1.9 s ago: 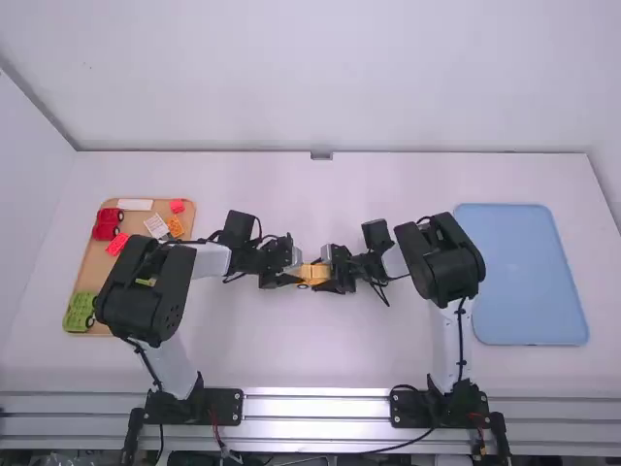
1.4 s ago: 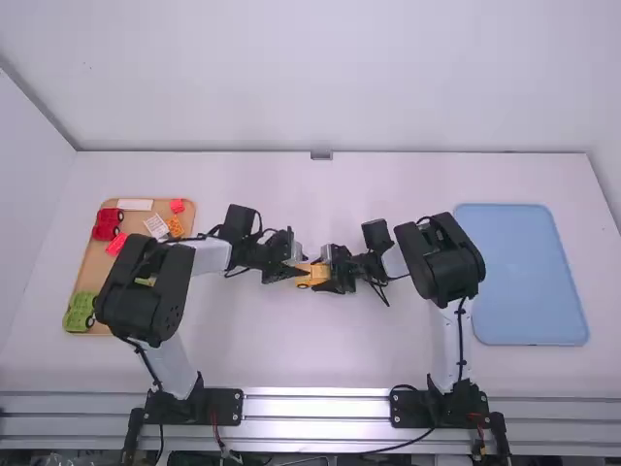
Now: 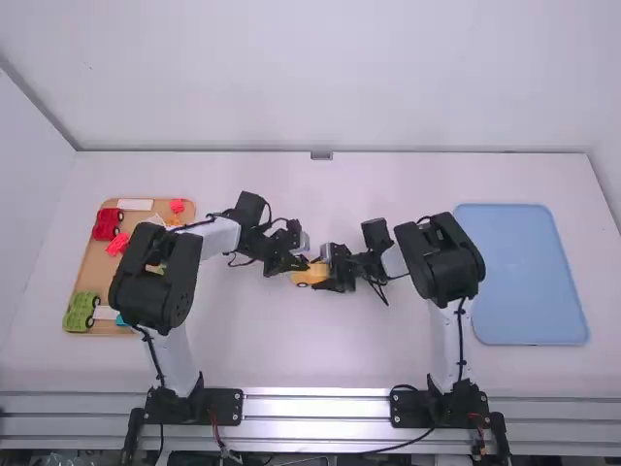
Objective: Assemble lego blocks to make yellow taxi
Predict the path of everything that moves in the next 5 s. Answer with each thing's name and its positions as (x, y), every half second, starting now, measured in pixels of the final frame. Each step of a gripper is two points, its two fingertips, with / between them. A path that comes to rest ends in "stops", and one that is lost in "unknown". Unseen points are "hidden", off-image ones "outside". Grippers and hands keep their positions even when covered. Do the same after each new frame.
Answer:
robot's left gripper: (307, 263)/(307, 268) (285, 200)/(297, 236) (209, 183)/(240, 206) (117, 200)/(163, 192) (71, 238)/(109, 206) (66, 255)/(100, 223) (134, 203)/(173, 184) (162, 210)/(194, 197) (158, 205)/(184, 193) (168, 222)/(190, 210) (160, 234)/(180, 222)
robot's right gripper: (312, 284)/(311, 264) (319, 285)/(320, 253) (319, 234)/(326, 196) (270, 228)/(275, 186) (255, 230)/(262, 186) (269, 221)/(280, 180) stops

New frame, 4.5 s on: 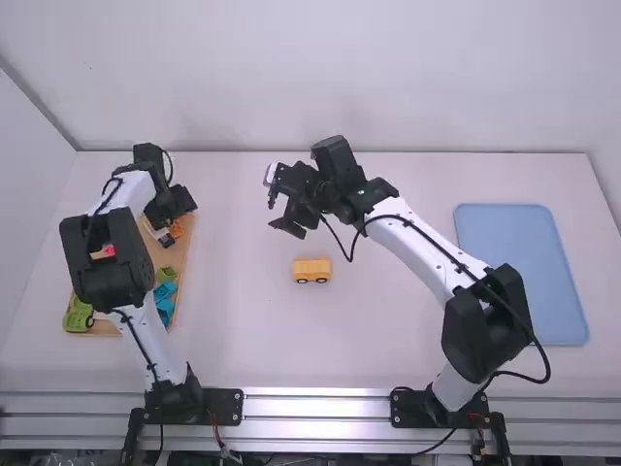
yellow roof block: (175, 227) (175, 227) (175, 227) hidden hidden (165, 186) (255, 219) (285, 217) (290, 214) (292, 211) (300, 196)
white ladder piece with dark base: (159, 230) (152, 235) (148, 238) (148, 238) (148, 238) (149, 237) hidden (149, 237) stops
robot's left gripper: (168, 222)/(190, 210) (160, 234)/(180, 222) (167, 234)/(182, 226) (169, 234)/(183, 227) (171, 234)/(181, 229) (163, 203)/(173, 199) (253, 220)/(260, 230) (285, 217)/(288, 229) (294, 214)/(296, 225) (293, 213)/(296, 224) (289, 199)/(300, 237)
robot's right gripper: (271, 223)/(282, 182) (271, 223)/(282, 182) (271, 223)/(282, 182) (272, 222)/(283, 181) (272, 221)/(284, 181) (286, 211)/(299, 172) (299, 222)/(296, 185) (297, 228)/(288, 199) (292, 227)/(285, 203) (294, 219)/(290, 204) (293, 214)/(290, 203)

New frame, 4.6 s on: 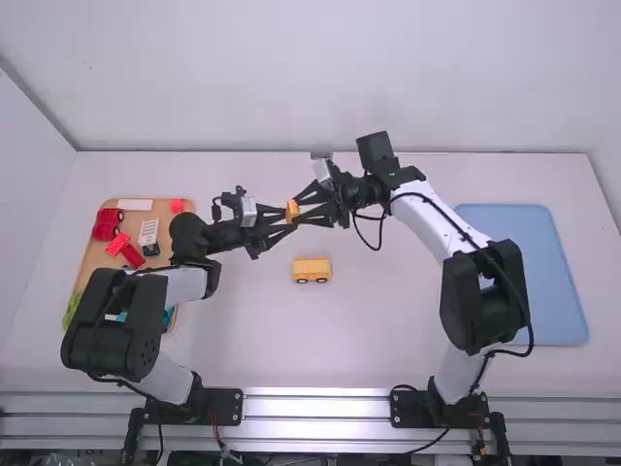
yellow roof block: (292, 211) (302, 192) (306, 200) (284, 239) (271, 270) stops
robot's left gripper: (293, 213)/(296, 224) (288, 200)/(300, 234) (247, 214)/(278, 222) (150, 217)/(196, 207) (119, 264)/(163, 242) (122, 266)/(165, 243) (134, 251)/(180, 236) (200, 213)/(241, 225) (267, 225)/(280, 255) (269, 223)/(276, 257) (256, 236)/(261, 268)
robot's right gripper: (293, 220)/(289, 205) (295, 204)/(294, 194) (310, 201)/(315, 192) (283, 243)/(286, 233) (262, 272)/(262, 263) (263, 277)/(262, 259) (264, 263)/(267, 228) (299, 198)/(322, 166) (345, 202)/(378, 176) (355, 207)/(387, 184) (352, 208)/(383, 182)

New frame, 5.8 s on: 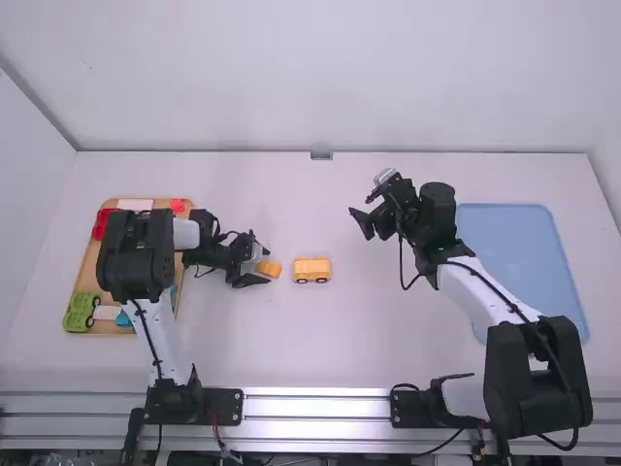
yellow roof block: (269, 268) (269, 268) (270, 269) (270, 270) (270, 271) (278, 265) (292, 258) (298, 259) (302, 260) (305, 260) (308, 260)
robot's left gripper: (270, 253)/(268, 280) (264, 259)/(263, 278) (273, 260)/(271, 280) (267, 259)/(267, 277) (270, 268)/(270, 277) (277, 250)/(276, 261) (291, 255)/(292, 266) (296, 259)/(297, 269) (300, 257)/(301, 267) (304, 255)/(305, 266) (305, 257)/(306, 267)
robot's right gripper: (350, 208)/(381, 182) (350, 208)/(381, 182) (349, 210)/(379, 183) (349, 210)/(379, 183) (349, 211)/(379, 185) (337, 256)/(351, 224) (325, 282)/(326, 245) (313, 285)/(316, 250) (314, 284)/(315, 253) (313, 277)/(313, 258) (313, 278)/(313, 258)

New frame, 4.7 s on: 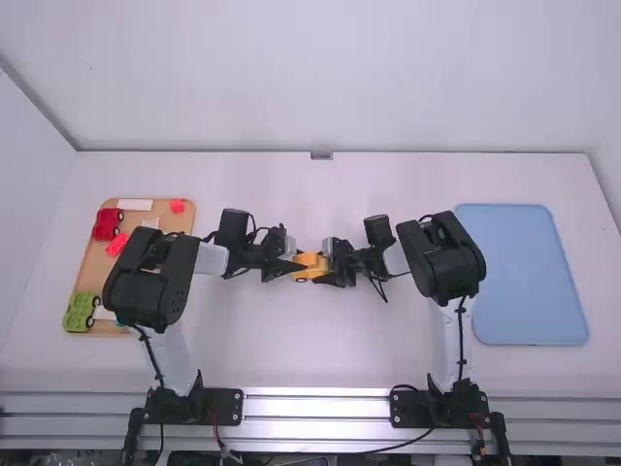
yellow toy car body: (310, 269) (311, 269) (315, 267) (315, 266) (313, 264) (343, 248) (443, 213) hidden hidden hidden hidden
yellow roof block: (306, 259) (310, 261) (314, 260) (315, 259) (312, 257) (341, 241) (441, 206) hidden hidden hidden hidden
robot's left gripper: (305, 256)/(306, 266) (308, 259)/(308, 269) (315, 257)/(315, 267) (314, 255)/(315, 269) (309, 242)/(310, 262) (268, 219)/(279, 251) (245, 207)/(270, 233) (244, 208)/(270, 232) (239, 208)/(267, 226) (237, 186)/(272, 211) (203, 228)/(233, 236)
robot's right gripper: (313, 278)/(313, 258) (313, 278)/(313, 258) (317, 275)/(317, 256) (317, 275)/(317, 256) (314, 274)/(314, 255) (330, 258)/(334, 241) (460, 224)/(482, 220) (499, 259)/(523, 268) (497, 255)/(541, 269) (420, 204)/(466, 198) (433, 207)/(470, 206)

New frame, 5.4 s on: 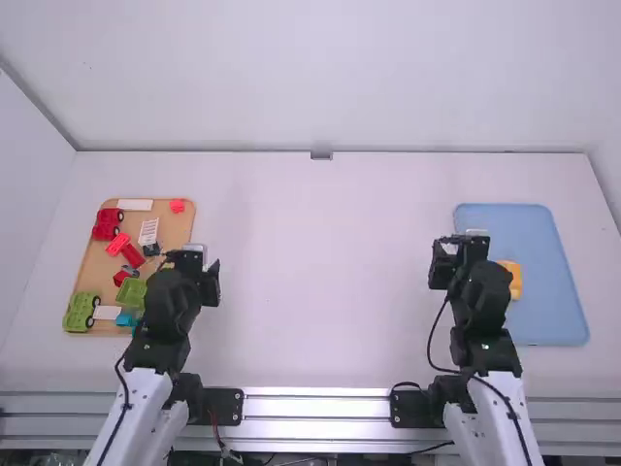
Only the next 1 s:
robot's left gripper: (198, 260)/(218, 262) (206, 280)/(212, 281) (203, 269)/(203, 269)
robot's right gripper: (435, 239)/(458, 240) (435, 272)/(443, 272) (442, 269)/(442, 269)

